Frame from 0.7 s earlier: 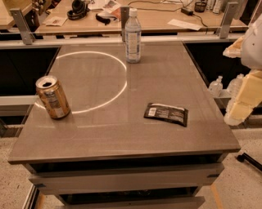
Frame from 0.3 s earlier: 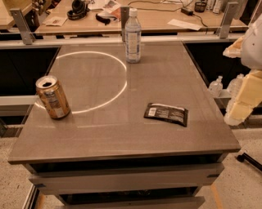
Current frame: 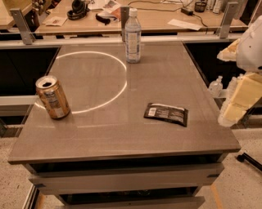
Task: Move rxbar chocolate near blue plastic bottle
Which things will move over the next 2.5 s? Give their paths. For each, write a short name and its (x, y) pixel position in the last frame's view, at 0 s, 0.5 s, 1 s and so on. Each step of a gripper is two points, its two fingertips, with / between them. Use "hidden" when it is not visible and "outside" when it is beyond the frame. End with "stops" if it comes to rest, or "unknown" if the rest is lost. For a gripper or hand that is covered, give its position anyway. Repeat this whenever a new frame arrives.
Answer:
white robot gripper with yellow fingers: (219, 57)/(224, 123) (201, 68)/(206, 132) (176, 83)/(177, 141) (152, 92)/(148, 145) (147, 91)/(143, 144) (147, 91)/(143, 144)

